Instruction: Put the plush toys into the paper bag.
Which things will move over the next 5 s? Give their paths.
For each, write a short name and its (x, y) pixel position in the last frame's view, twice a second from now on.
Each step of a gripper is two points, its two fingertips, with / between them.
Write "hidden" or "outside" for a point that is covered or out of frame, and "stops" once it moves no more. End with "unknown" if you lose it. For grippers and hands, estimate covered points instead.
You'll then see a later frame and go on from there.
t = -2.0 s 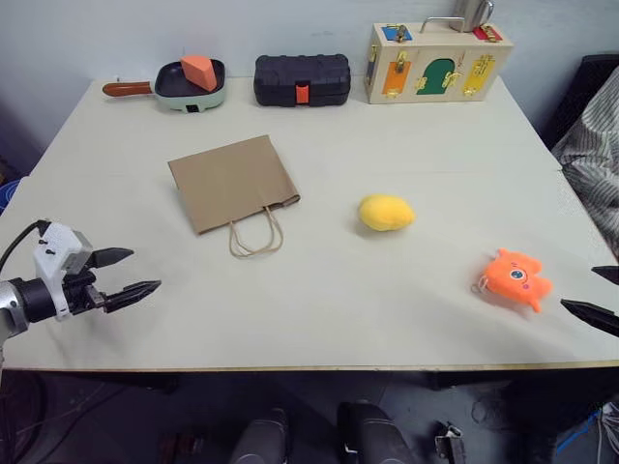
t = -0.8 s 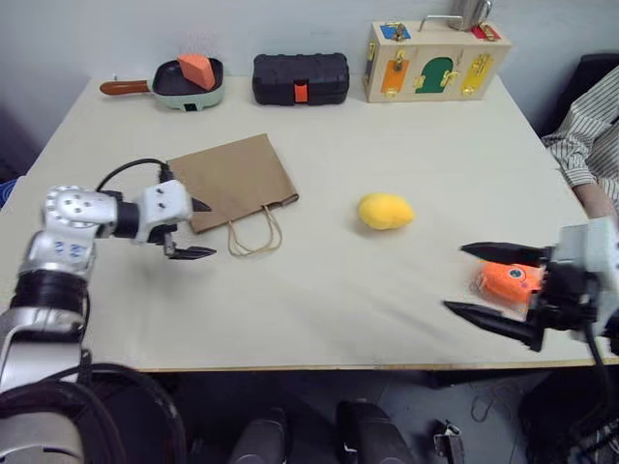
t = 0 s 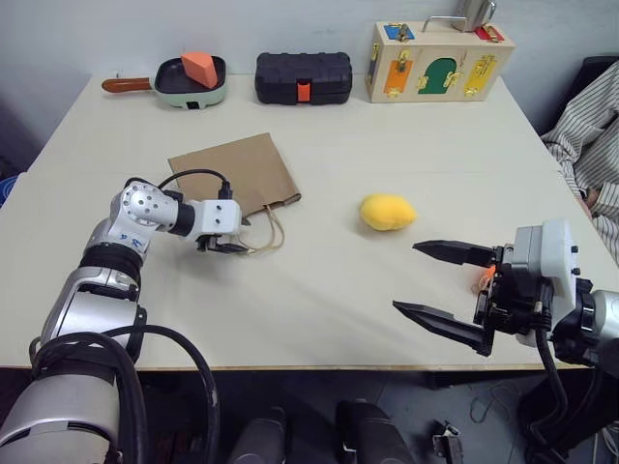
brown paper bag: (234, 186) (240, 190) (268, 219) (271, 229) (265, 234) (258, 240) (256, 242) (259, 237) stops
yellow mango plush: (387, 213) (387, 213) (380, 210) (376, 210) (371, 209) (367, 209) (366, 209) (369, 208) (369, 208) (368, 209) (359, 184)
orange fish plush: (516, 278) (516, 278) (510, 274) (505, 271) (499, 269) (493, 267) (492, 267) (498, 266) (497, 266) (499, 266) (491, 266)
left gripper: (251, 224)/(249, 249) (279, 232)/(280, 235) (312, 208)/(313, 212) (318, 187)/(318, 191) (310, 165)/(310, 170) (302, 144)/(302, 148) (298, 147)/(298, 151) (302, 170)/(302, 174) (305, 181)/(305, 185) stops
right gripper: (412, 246)/(392, 303) (419, 242)/(395, 297) (361, 238)/(356, 250) (322, 241)/(322, 243) (305, 247)/(305, 250) (289, 253)/(289, 256) (285, 257)/(285, 261) (321, 232)/(321, 235) (356, 203)/(348, 230) (359, 199)/(358, 220) (368, 185)/(364, 201)

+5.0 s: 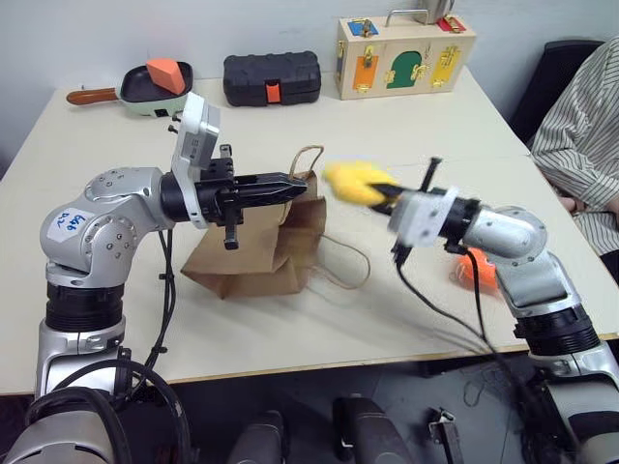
brown paper bag: (261, 239) (259, 242) (266, 240) (278, 240) (284, 241) (283, 236) (270, 234) (259, 233) (267, 234) (276, 233) (273, 233)
yellow mango plush: (359, 184) (290, 243) (283, 245) (285, 248) (289, 252) (288, 247) (285, 244) hidden hidden (281, 243) (279, 242)
orange fish plush: (491, 266) (493, 266) (489, 263) (497, 268) (506, 270) (435, 254) (309, 236) (291, 241) (321, 241) (347, 242) (338, 233)
right gripper: (368, 185)/(364, 201) (278, 246)/(276, 251) (288, 229)/(296, 267) (402, 224)/(391, 275) (513, 256)/(495, 291) (440, 251)/(436, 263) (314, 230)/(313, 235) (295, 233)/(290, 244) (347, 236)/(333, 263) (381, 228)/(360, 271) (360, 225)/(345, 251)

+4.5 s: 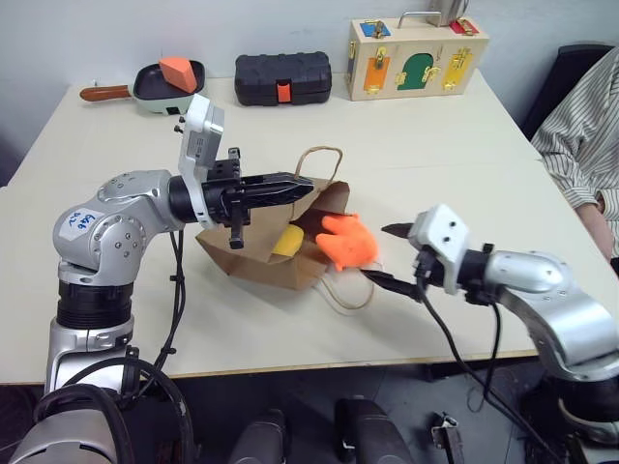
brown paper bag: (276, 233) (273, 233) (271, 233) (250, 222) (244, 224) (254, 234) (256, 233) (256, 233) (290, 222) (311, 210) (315, 215)
yellow mango plush: (281, 243) (279, 242) (277, 242) hidden hidden hidden hidden hidden hidden (315, 220) (320, 227)
orange fish plush: (347, 242) (338, 233) (328, 225) (282, 235) (276, 236) (284, 244) (286, 243) (286, 243) (303, 222) (308, 198) (312, 206)
left gripper: (314, 183)/(314, 187) (313, 181)/(313, 185) (311, 180)/(311, 184) (314, 180)/(314, 184) (312, 179)/(312, 183) (304, 177)/(304, 181) (305, 178)/(305, 182) (303, 178)/(303, 182) (303, 149)/(304, 153) (307, 141)/(309, 144) (274, 132)/(291, 151)
right gripper: (381, 228)/(360, 271) (360, 225)/(345, 251) (339, 221)/(331, 232) (277, 223)/(272, 235) (273, 223)/(265, 246) (347, 219)/(331, 250) (346, 296)/(346, 299) (333, 263)/(333, 266) (359, 211)/(358, 214) (378, 177)/(377, 181) (378, 153)/(366, 168)

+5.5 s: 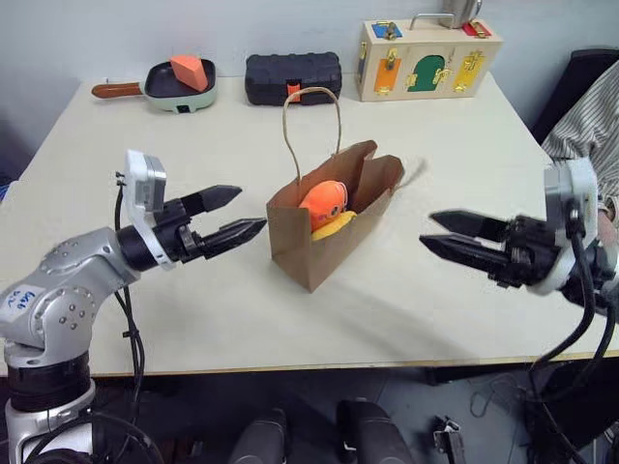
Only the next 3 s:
brown paper bag: (331, 216) (335, 215) (339, 214) (336, 209) (349, 212) (381, 235) (397, 267)
orange fish plush: (323, 206) (325, 205) (326, 205) (325, 199) (340, 202) (372, 224) (389, 250)
left gripper: (243, 189)/(267, 221) (270, 196)/(292, 232) (297, 203)/(317, 242) (287, 204)/(318, 239) (312, 211)/(317, 223) (325, 226)/(328, 230) (336, 237)/(339, 243)
right gripper: (428, 215)/(419, 238) (374, 232)/(369, 245) (320, 248)/(319, 251) (315, 240)/(314, 243) (319, 245)/(319, 247) (434, 256)/(425, 288) (533, 261)/(514, 335)

